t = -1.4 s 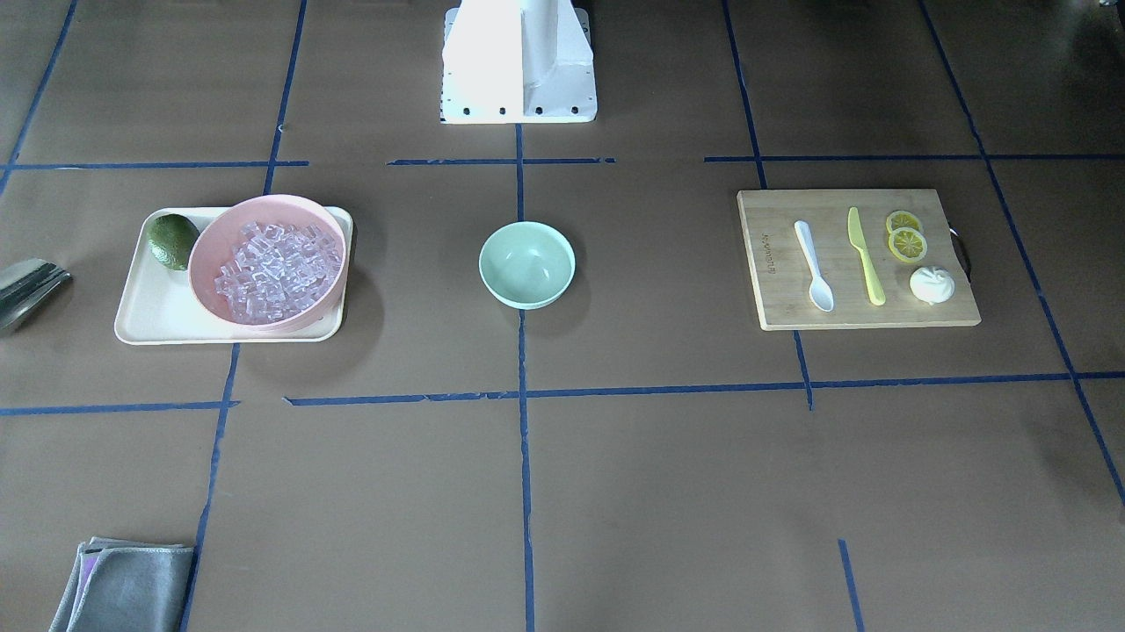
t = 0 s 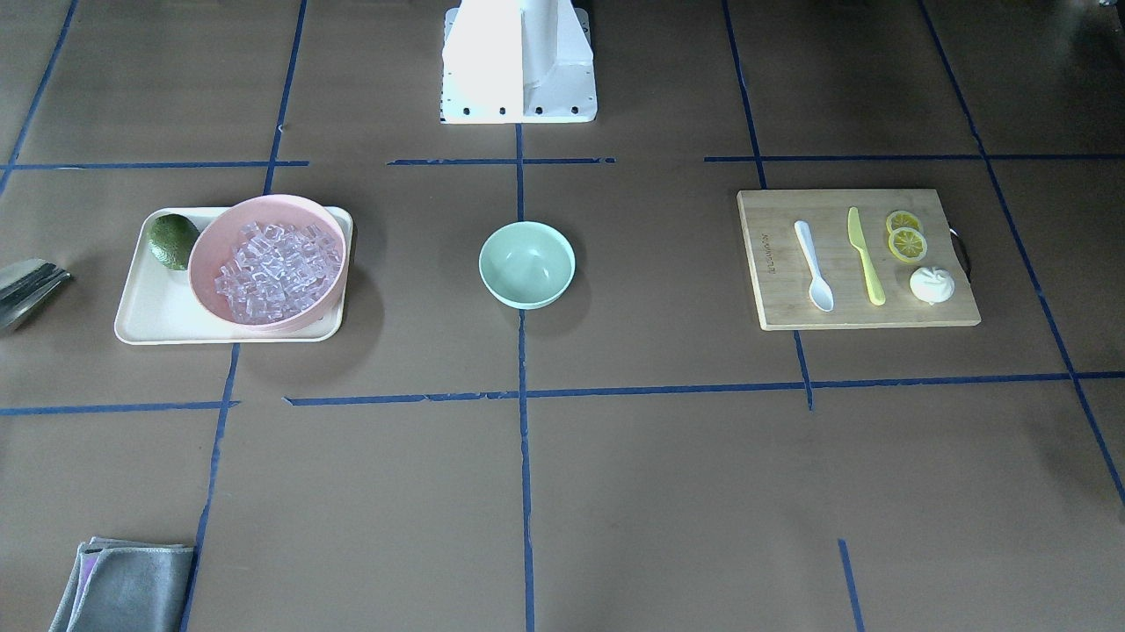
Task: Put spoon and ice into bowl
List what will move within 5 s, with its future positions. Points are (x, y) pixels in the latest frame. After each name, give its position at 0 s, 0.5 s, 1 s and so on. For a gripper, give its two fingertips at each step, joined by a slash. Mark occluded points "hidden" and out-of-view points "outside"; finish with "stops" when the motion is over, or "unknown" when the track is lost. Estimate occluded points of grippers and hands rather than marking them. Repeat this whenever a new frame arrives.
clear ice cube: (276, 260) (276, 260) (276, 260) (276, 260) (276, 260) (276, 260) (276, 260) (286, 258) (355, 248) (424, 237) (463, 237)
robot's right gripper: outside (37, 206)/outside (212, 230)/(148, 232) (288, 245)/(228, 241) (291, 257)/(236, 252) (297, 256)/(248, 253) (296, 266)/(255, 262) (287, 269)/(262, 267) (304, 263)/(284, 262) (426, 242)/(407, 241) (508, 249)/(489, 246)

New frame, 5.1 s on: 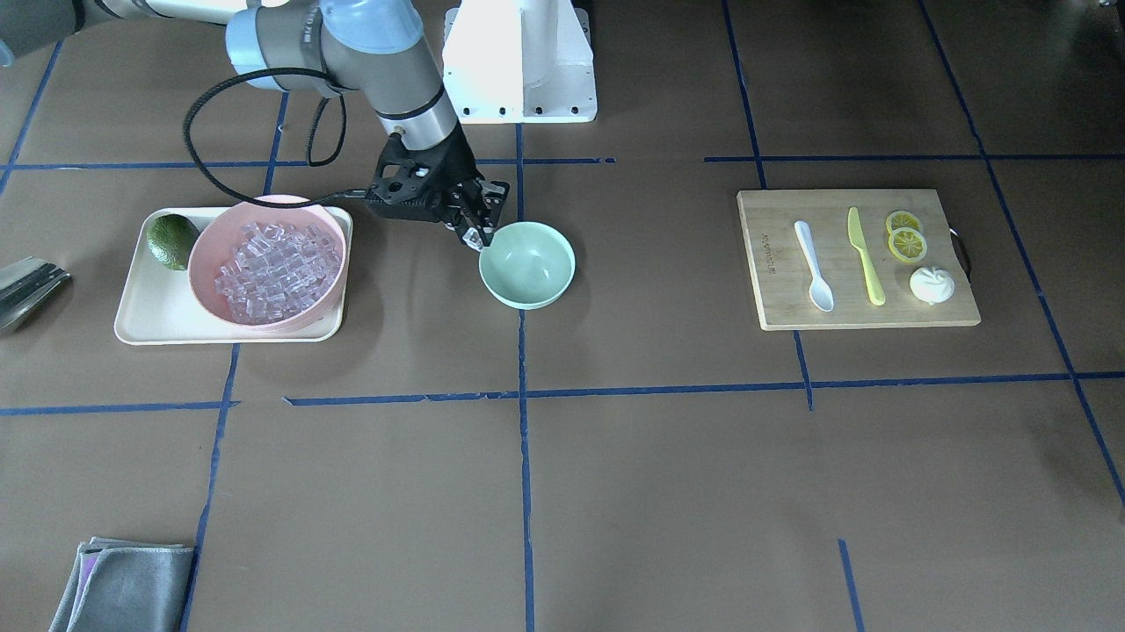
clear ice cube: (473, 237) (493, 248) (512, 259) (529, 269) stops
white plastic spoon: (814, 269) (814, 269) (814, 269) (814, 269) (814, 269) (814, 269) (814, 269) (814, 269) (815, 269) (816, 269) (779, 270)
robot's left gripper: outside outside (1110, 184)/(1059, 174) (991, 226)/(939, 223) (874, 259)/(820, 261) (839, 261)/(790, 263) (832, 263)/(796, 266) (829, 264)/(796, 266) (824, 265)/(799, 267) (815, 266)/(803, 267) (792, 263)/(782, 264)
robot's right gripper: (514, 251)/(496, 248) (527, 253)/(489, 248) (465, 249)/(407, 240) (306, 240)/(245, 232) (139, 231)/(74, 229) (110, 225)/(42, 226) stops

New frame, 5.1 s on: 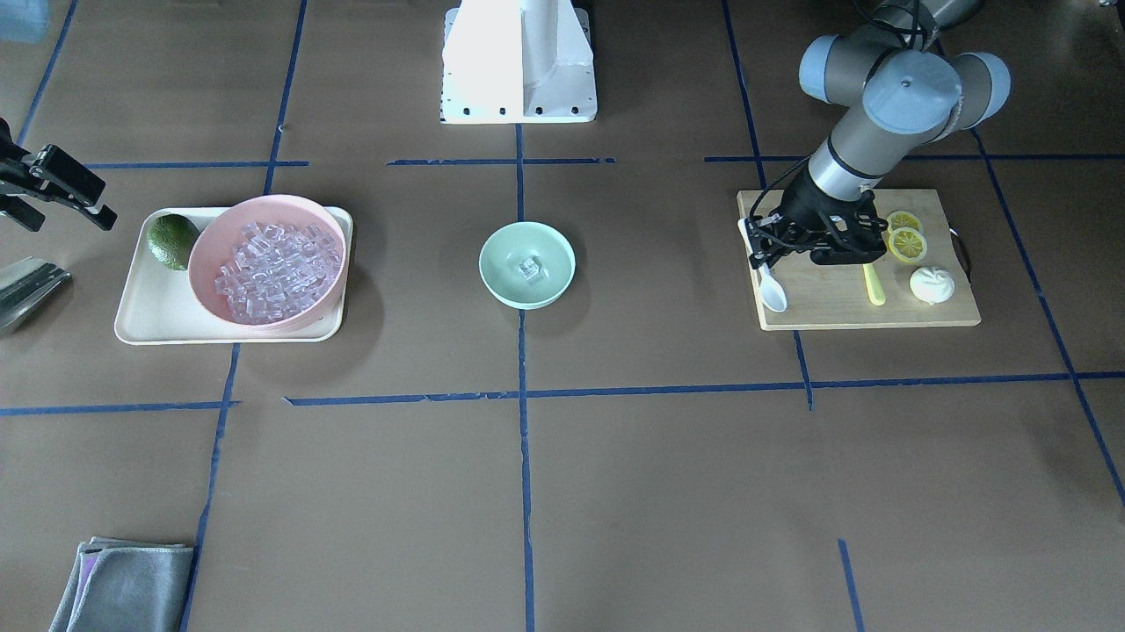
white plastic spoon: (766, 270) (679, 267) (592, 263) (517, 259) stops
robot's left gripper: (766, 265)/(757, 265) (604, 231)/(595, 232) (530, 228)/(520, 229) (529, 228)/(506, 230) (592, 222)/(543, 226) (763, 216)/(715, 214) (941, 213)/(889, 205) (1123, 211)/(1060, 201) outside/(1123, 202) outside/(1122, 197) outside/(1121, 197)
robot's right gripper: (110, 224)/(42, 225) (109, 224)/(41, 225) (109, 224)/(42, 224) (108, 224)/(41, 224) (83, 224)/(14, 224) (6, 228)/outside outside outside outside stops

